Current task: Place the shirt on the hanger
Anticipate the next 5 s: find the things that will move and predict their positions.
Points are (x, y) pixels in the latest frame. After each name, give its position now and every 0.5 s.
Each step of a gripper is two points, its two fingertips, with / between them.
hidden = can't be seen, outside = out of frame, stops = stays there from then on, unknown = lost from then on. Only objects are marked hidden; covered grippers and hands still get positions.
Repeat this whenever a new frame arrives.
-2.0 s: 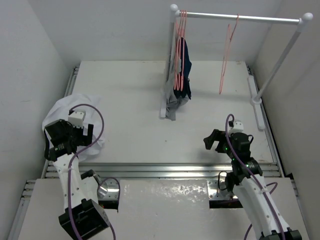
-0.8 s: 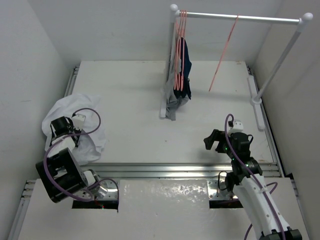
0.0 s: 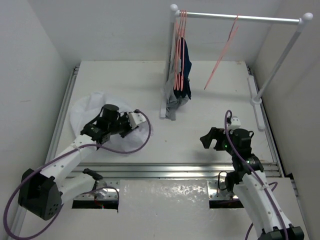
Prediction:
white shirt: (108, 125) (115, 125) (115, 124) (115, 121) stops
pink hanger: (224, 53) (225, 53) (224, 52) (225, 52) (224, 51) (224, 51) (226, 52) (230, 53) (231, 50) (233, 50) (231, 52)
robot's left gripper: (133, 125)/(134, 127) (125, 117)/(134, 132) (123, 125)/(126, 128) (122, 121)/(122, 121) stops
robot's right gripper: (201, 138)/(215, 138) (190, 141)/(204, 137) (194, 131)/(210, 126) (206, 113)/(224, 109) (205, 62)/(224, 63) (218, 44)/(236, 47) (219, 51)/(227, 52) (232, 57)/(234, 58) (234, 62)/(237, 62) (224, 58)/(241, 55) (223, 57)/(240, 53)

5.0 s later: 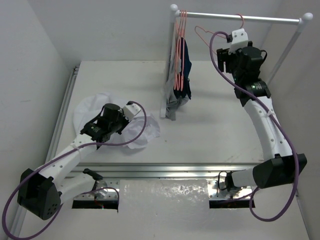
pink hanger: (230, 52) (232, 53) (232, 54) (233, 55) (230, 68) (218, 75) (183, 93) (160, 113) (134, 110) (123, 106) (123, 106)
robot's left gripper: (123, 122)/(123, 122) (123, 122)/(123, 122) (123, 123)/(123, 123) (123, 123)/(123, 123) (124, 119)/(124, 119) (114, 98)/(114, 98) (111, 87)/(111, 87) (114, 86)/(114, 86) (120, 97)/(120, 97) (124, 103)/(124, 103) (118, 93)/(125, 104)
robot's right gripper: (222, 58)/(239, 54) (227, 55)/(244, 51) (235, 55)/(235, 55) (240, 46)/(240, 46) (233, 81)/(233, 81) (221, 81)/(221, 81) (186, 97)/(186, 97) (167, 115)/(167, 115) (151, 116)/(151, 116) (139, 112)/(139, 112) (137, 113)/(137, 113)

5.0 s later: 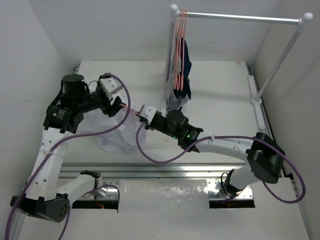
white shirt: (112, 122) (113, 123) (114, 124) (114, 125) (115, 125) (114, 123) (115, 123) (117, 124) stops
pink hanger: (122, 106) (123, 105) (123, 106) (123, 106) (124, 104) (127, 104) (129, 104) (130, 106) (130, 108) (130, 111) (127, 114)
robot's left gripper: (119, 93)/(126, 104) (97, 88)/(113, 98) (97, 86)/(111, 95) (100, 100)/(113, 109) (110, 106)/(110, 106) (118, 112)/(118, 112) (107, 101)/(119, 118) (92, 83)/(104, 101) (110, 97)/(113, 111) (121, 107)/(121, 109) (122, 113)/(122, 113)
robot's right gripper: (137, 113)/(137, 113) (136, 113)/(136, 113) (137, 115)/(137, 115) (138, 113)/(138, 113) (139, 113)/(139, 113) (136, 104)/(136, 104) (135, 104)/(135, 104) (136, 106)/(136, 106) (136, 108)/(136, 108) (134, 111)/(134, 111) (133, 117)/(140, 101)

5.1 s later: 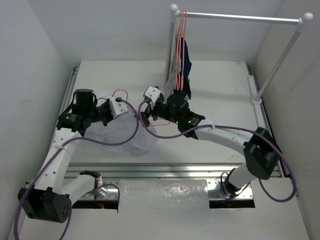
white shirt: (119, 125) (119, 125) (115, 120) (114, 121) (118, 125) (119, 125) (122, 127) (125, 128) (128, 129) (130, 129) (132, 131)
pink hanger: (126, 115) (120, 106) (118, 97) (117, 98) (116, 108) (113, 108) (118, 111) (123, 114) (126, 115) (127, 114) (129, 116)
robot's left gripper: (121, 113)/(121, 113) (114, 106)/(114, 106) (110, 97)/(110, 97) (110, 97)/(110, 97) (108, 110)/(108, 110) (104, 109)/(104, 109) (112, 103)/(112, 103) (116, 107)/(116, 107) (120, 115)/(120, 115) (120, 110)/(120, 110) (121, 114)/(121, 114)
robot's right gripper: (135, 115)/(145, 99) (164, 108)/(168, 105) (148, 119)/(159, 114) (143, 111)/(143, 111) (165, 101)/(165, 101) (158, 104)/(158, 104) (134, 125)/(134, 125) (149, 139)/(152, 129) (144, 127)/(145, 124) (154, 139)/(156, 130) (140, 110)/(141, 108)

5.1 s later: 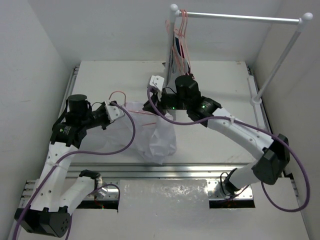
white shirt: (132, 131) (132, 131) (132, 131) (135, 133) (140, 135) (144, 136) stops
pink hanger: (130, 116) (130, 117) (131, 118) (133, 119) (146, 117) (151, 117) (154, 117) (154, 116) (155, 117) (153, 118) (151, 117)
robot's left gripper: (122, 114)/(122, 114) (123, 115)/(123, 115) (124, 115)/(124, 115) (124, 114)/(124, 114) (115, 111)/(116, 112) (112, 108)/(114, 114) (101, 105)/(108, 121) (107, 120)/(107, 120) (98, 120)/(98, 120) (93, 102)/(99, 110) (114, 98)/(120, 108)
robot's right gripper: (142, 109)/(143, 107) (142, 114)/(142, 113) (140, 118)/(140, 115) (144, 118)/(144, 118) (159, 116)/(159, 116) (164, 118)/(164, 118) (167, 118)/(167, 118) (168, 117)/(168, 117) (170, 118)/(170, 118) (166, 119)/(166, 119) (165, 118)/(165, 118)

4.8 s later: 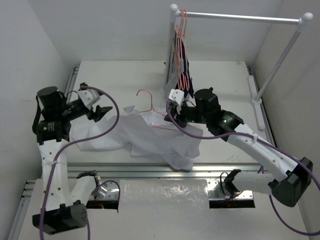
pink hanger: (151, 117) (151, 117) (151, 116) (150, 112) (149, 109) (149, 110) (149, 112) (148, 113) (147, 112) (146, 112) (145, 109)
robot's left gripper: (104, 95)/(111, 106) (125, 101)/(129, 110) (127, 105)/(127, 106) (126, 113)/(126, 113) (121, 115)/(125, 135) (124, 93)/(131, 112) (134, 106)/(135, 115) (133, 113)/(133, 113) (129, 116)/(129, 116) (129, 116)/(129, 116) (127, 113)/(127, 113)
robot's right gripper: (165, 118)/(165, 118) (165, 118)/(165, 118) (164, 117)/(164, 117) (164, 113)/(164, 113) (162, 110)/(162, 110) (163, 111)/(163, 111) (161, 112)/(161, 112) (160, 114)/(163, 107) (168, 104)/(173, 98) (179, 110)/(186, 106) (173, 114)/(173, 114)

